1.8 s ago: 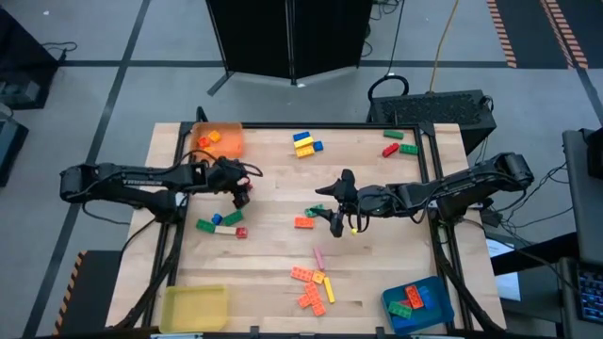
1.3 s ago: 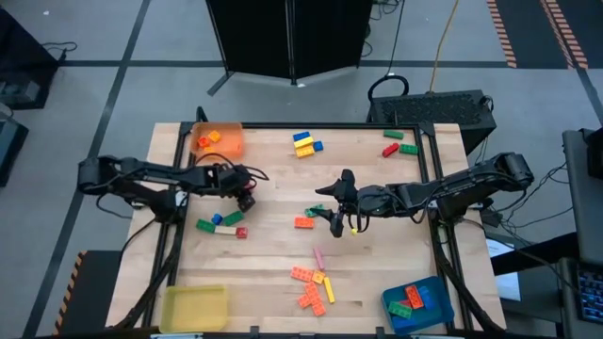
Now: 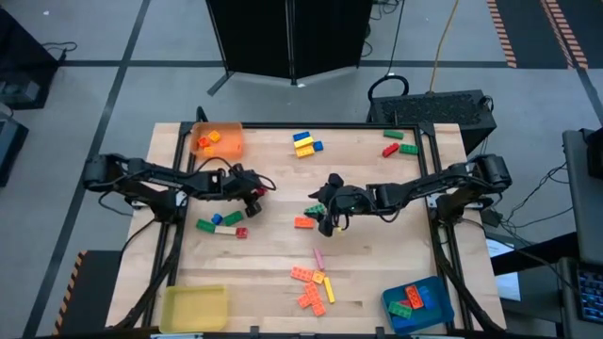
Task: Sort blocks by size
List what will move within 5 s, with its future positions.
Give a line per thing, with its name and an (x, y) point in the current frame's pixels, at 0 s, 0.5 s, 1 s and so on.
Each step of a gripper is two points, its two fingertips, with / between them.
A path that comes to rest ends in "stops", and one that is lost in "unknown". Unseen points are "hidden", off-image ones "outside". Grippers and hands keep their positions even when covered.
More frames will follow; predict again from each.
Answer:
small red block: (260, 191) (251, 171) (241, 151) (232, 140) (225, 136) (224, 136) hidden hidden hidden (224, 136) (224, 136)
robot's left gripper: (260, 186)/(263, 192) (255, 169)/(259, 175) (243, 147)/(248, 152) (226, 138)/(232, 141) (219, 134)/(229, 138) (217, 138)/(226, 142) (228, 154)/(236, 159) (225, 162)/(233, 168) (212, 195)/(219, 201) (209, 207)/(216, 213) (213, 211)/(220, 218)
robot's right gripper: (304, 212)/(308, 197) (302, 213)/(306, 197) (302, 213)/(306, 197) (303, 213)/(306, 197) (303, 213)/(306, 197) (303, 215)/(306, 199) (302, 214)/(306, 198) (305, 210)/(309, 194) (301, 228)/(302, 213) stops

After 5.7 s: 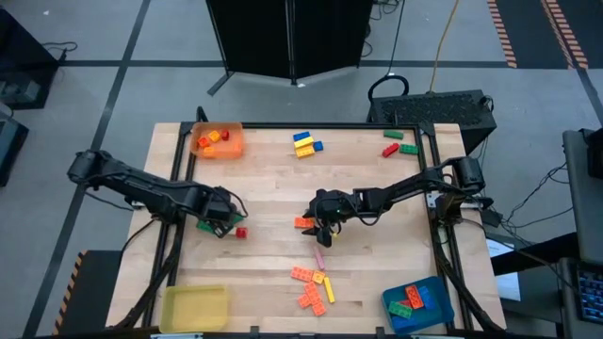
robot's left gripper: (212, 211)/(219, 219) (215, 213)/(222, 221) (216, 215)/(219, 219) (219, 205)/(221, 208) (230, 178)/(232, 181) (231, 142)/(233, 144) (222, 129)/(226, 131) (221, 130)/(225, 132) (221, 135)/(225, 137) (219, 133)/(227, 139) (228, 143)/(234, 151)

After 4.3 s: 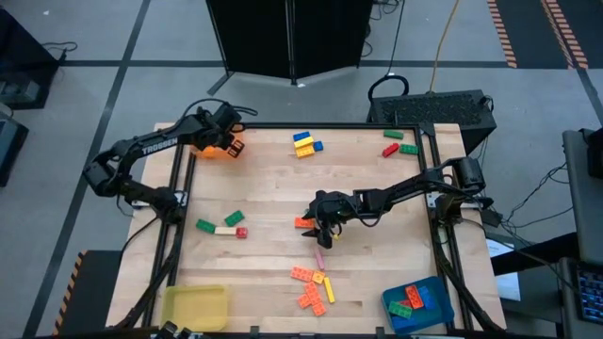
robot's left gripper: (220, 134)/(226, 138) (219, 134)/(227, 141) (233, 179)/(235, 189) (247, 210)/(246, 221) (247, 224)/(245, 235) (245, 227)/(243, 238) (244, 225)/(242, 239) (244, 224)/(243, 233) (244, 201)/(244, 209) (237, 165)/(241, 173) (225, 137)/(232, 142)

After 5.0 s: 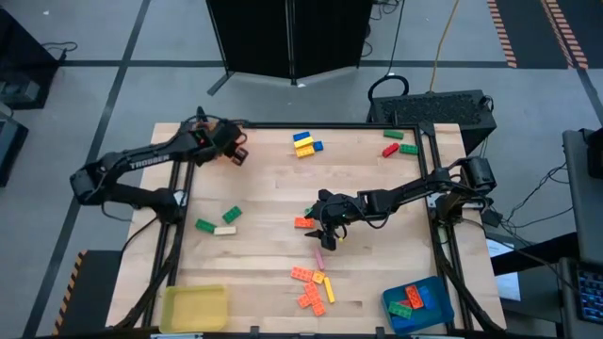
long pink block: (319, 258) (319, 258) (319, 258) (319, 258) (319, 258) (319, 258) (319, 258) (319, 258) (319, 257) (321, 250) (333, 219)
long yellow block: (329, 289) (329, 289) (329, 289) (329, 289) (329, 289) (329, 289) (329, 289) (329, 289) hidden hidden (331, 322)
robot's left gripper: (225, 137)/(232, 142) (218, 127)/(227, 131) (219, 128)/(230, 133) (257, 162)/(261, 173) (278, 208)/(275, 222) (286, 240)/(280, 253) (303, 246)/(297, 259) stops
robot's right gripper: (304, 233)/(304, 218) (304, 234)/(305, 218) (305, 234)/(305, 218) (305, 219)/(308, 204) (303, 218)/(309, 204) (302, 231)/(306, 216) (318, 269)/(320, 254) (316, 287)/(317, 274) (320, 282)/(321, 268) (323, 279)/(323, 269) (326, 272)/(326, 268)

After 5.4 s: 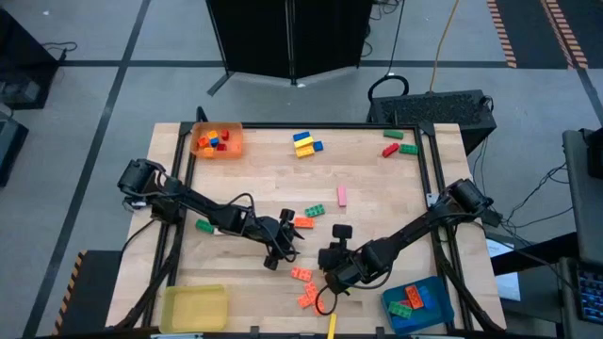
square yellow block: hidden (327, 275) hidden hidden hidden (305, 256) (302, 253) (300, 253) (299, 250) (290, 227) (265, 171)
robot's left gripper: (304, 239)/(300, 253) (304, 239)/(300, 252) (302, 237)/(299, 250) (302, 239)/(299, 252) (302, 248)/(296, 260) (306, 245)/(299, 255) (306, 244)/(299, 252) (304, 248)/(300, 252) (304, 243)/(302, 247) (297, 224)/(295, 229) (271, 163)/(272, 170)
robot's right gripper: (323, 253)/(324, 250) (334, 268)/(335, 259) (328, 284)/(330, 261) (328, 271)/(329, 261) (319, 257)/(320, 248) (307, 257)/(307, 249) (302, 257)/(302, 249) (298, 256)/(299, 247) (297, 255)/(298, 242) (318, 225)/(324, 209) (329, 216)/(335, 201)

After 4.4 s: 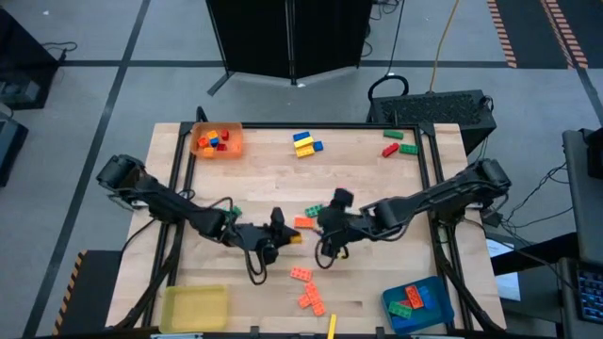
square yellow block: (295, 238) (270, 182) (245, 126) (235, 123) (230, 127) (233, 132) (235, 134) hidden hidden (235, 134) (235, 134)
robot's left gripper: (300, 232)/(298, 237) (278, 176)/(279, 183) (243, 125)/(248, 131) (233, 122)/(238, 126) (227, 131)/(231, 134) (226, 137)/(231, 140) (224, 136)/(233, 140) (246, 138)/(252, 146) (266, 151)/(269, 162) (278, 188)/(276, 199) (278, 194)/(277, 206)
robot's right gripper: (314, 230)/(318, 213) (327, 219)/(333, 204) (326, 214)/(332, 199) (329, 214)/(335, 200) (329, 207)/(337, 194) (332, 206)/(340, 193) (332, 203)/(340, 190) (332, 200)/(340, 187) (340, 200)/(348, 188) (345, 217)/(352, 203) (338, 211)/(348, 200)

